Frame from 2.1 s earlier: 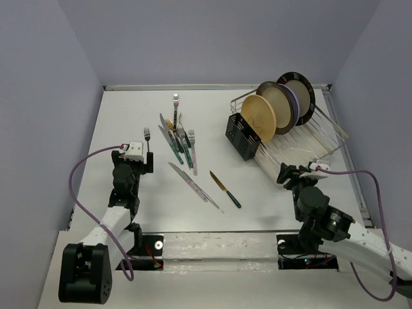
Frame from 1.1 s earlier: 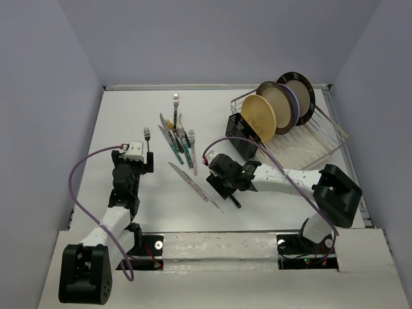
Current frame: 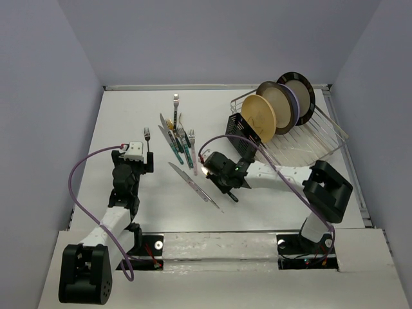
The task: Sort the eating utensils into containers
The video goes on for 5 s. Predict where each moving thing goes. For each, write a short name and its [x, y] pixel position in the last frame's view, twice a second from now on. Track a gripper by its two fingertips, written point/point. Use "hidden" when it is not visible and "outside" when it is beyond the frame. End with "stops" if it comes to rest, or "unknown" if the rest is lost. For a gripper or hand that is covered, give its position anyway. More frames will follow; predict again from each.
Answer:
gold knife with dark green handle: [220, 184] [225, 107] [251, 108] [255, 118] [253, 127] [251, 131] hidden [251, 131] stops
robot's left gripper: [125, 152]/[147, 153] [125, 152]/[147, 153] [125, 151]/[147, 153] [125, 151]/[147, 153] [125, 151]/[147, 153] [125, 151]/[147, 153] [125, 151]/[147, 152] [125, 151]/[147, 152] [125, 128]/[144, 131] [135, 145]/[152, 147] [149, 143]/[153, 144]
robot's right gripper: [221, 186]/[222, 185] [235, 100]/[236, 100] [253, 106]/[255, 106] [254, 118]/[256, 118] [251, 129]/[254, 129] [253, 124]/[265, 124] [198, 130]/[208, 122] [197, 187]/[203, 180] [199, 184]/[205, 177] [205, 184]/[211, 178] [209, 183]/[216, 176]

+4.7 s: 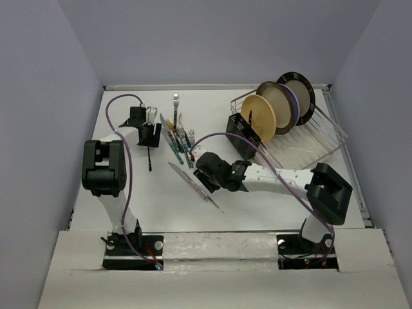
black fork: [148, 147] [145, 149] [145, 137] [152, 130] [158, 129] [160, 131] [182, 116] [218, 103] [234, 100] [236, 99] hidden
robot's left gripper: [140, 142]/[156, 145] [149, 144]/[149, 144] [149, 139]/[149, 139] [158, 121]/[158, 121] [161, 122]/[161, 122] [164, 124]/[164, 124] [153, 123]/[173, 133] [141, 139]/[162, 146] [139, 140]/[160, 147] stops
robot's right gripper: [207, 184]/[213, 177] [210, 181]/[216, 175] [210, 173]/[217, 167] [177, 134]/[189, 125] [165, 122]/[174, 118] [158, 117]/[163, 116] [167, 112]/[168, 112] [225, 79]/[225, 79] [229, 85]/[230, 85] [239, 72]/[240, 72] [234, 96]/[235, 95]

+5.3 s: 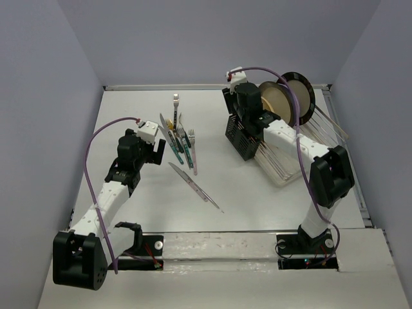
pink-handled knife: [188, 182] [188, 182] [188, 182] [188, 182] [190, 184] [198, 193] [201, 198] [200, 198] [240, 107] [253, 108] [249, 120]
slim silver knife: [202, 191] [202, 191] [202, 191] [202, 191] [202, 191] hidden hidden hidden [207, 183] stops
robot's right gripper: [230, 99]/[239, 95] [206, 118]/[215, 110] [191, 180]/[195, 173] [190, 188]/[193, 183] [191, 187]/[191, 186] [205, 201]/[206, 199] [199, 203]/[202, 198] [202, 197]/[202, 197] [237, 111]/[237, 111] [252, 108]/[252, 108] [248, 121]/[249, 121]

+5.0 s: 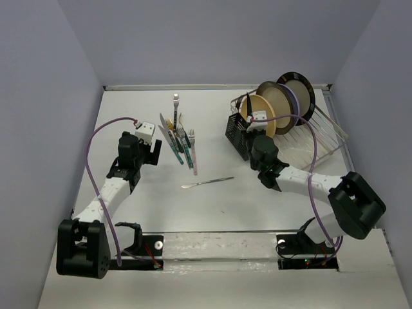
pink-handled knife: [249, 120] [245, 126] hidden [247, 130] stops
slim silver knife: [207, 183] [207, 183] [207, 183] [206, 182] [206, 180] [207, 176] [206, 166] [217, 141] [240, 121] [248, 120] [247, 130]
robot's left gripper: [134, 145]/[154, 151] [134, 145]/[154, 151] [134, 145]/[154, 151] [134, 145]/[154, 151] [134, 145]/[154, 151] [134, 145]/[154, 151] [134, 145]/[154, 151] [134, 145]/[154, 151] [134, 145]/[154, 151] [134, 145]/[154, 151] [150, 126]/[169, 131]
robot's right gripper: [248, 121]/[249, 121] [240, 126]/[252, 123] [204, 160]/[209, 147] [210, 181]/[213, 169] [209, 184]/[211, 176] [211, 177]/[211, 177] [206, 168]/[206, 168] [227, 117]/[227, 117] [250, 112]/[250, 112] [251, 124]/[251, 124] [247, 124]/[260, 123]

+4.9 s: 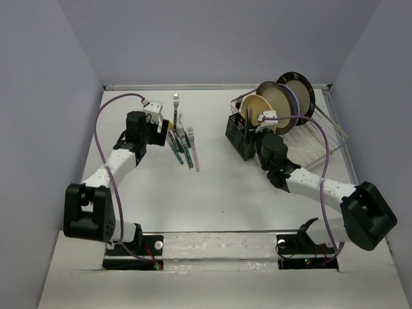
teal-handled knife: [171, 144] [171, 144] [170, 144] [167, 145] [166, 146] [166, 146] [166, 146] [164, 145] [159, 138] [156, 125] [166, 120]
robot's left gripper: [143, 128]/[163, 134] [161, 139]/[178, 144] [162, 142]/[178, 146] [158, 149]/[174, 152] [157, 152]/[171, 155] [153, 149]/[167, 151] [155, 148]/[169, 149] [159, 148]/[166, 149] [159, 149]/[159, 149] [155, 128]/[155, 128] [164, 126]/[164, 126]
robot's right gripper: [246, 126]/[258, 124] [248, 125]/[261, 123] [251, 127]/[263, 125] [250, 127]/[262, 125] [251, 127]/[263, 125] [251, 127]/[263, 125] [252, 127]/[264, 125] [252, 127]/[264, 125] [252, 128]/[264, 126] [222, 132]/[233, 125] [180, 125]/[188, 119]

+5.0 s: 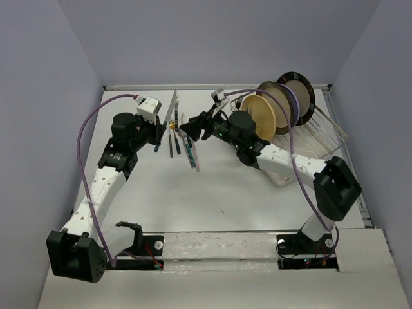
teal-handled knife: [166, 120] [169, 119] [172, 120] [189, 114] [232, 102] [241, 113] [241, 119] [242, 122] stops
steel knife with dark handle: [170, 136] [170, 136] [170, 136] [170, 136] [170, 136] [170, 136] [170, 136] [170, 136] [170, 136] [168, 132] [169, 117]
robot's left gripper: [164, 126]/[164, 126] [168, 126]/[168, 126] [169, 127]/[169, 127] [161, 124]/[180, 133] [157, 126]/[176, 133] [155, 131]/[175, 138] [154, 134]/[174, 140] [162, 142]/[172, 146] [164, 137]/[172, 139] [166, 137]/[167, 137] [166, 132]/[166, 132]
robot's right gripper: [180, 125]/[188, 119] [167, 123]/[173, 121] [162, 121]/[162, 121] [174, 117]/[175, 117] [234, 98]/[236, 98] [249, 108]/[251, 107] [243, 121]/[247, 120] [243, 122]/[257, 119] [244, 124]/[257, 121] [246, 125]/[259, 122] [239, 127]/[251, 122]

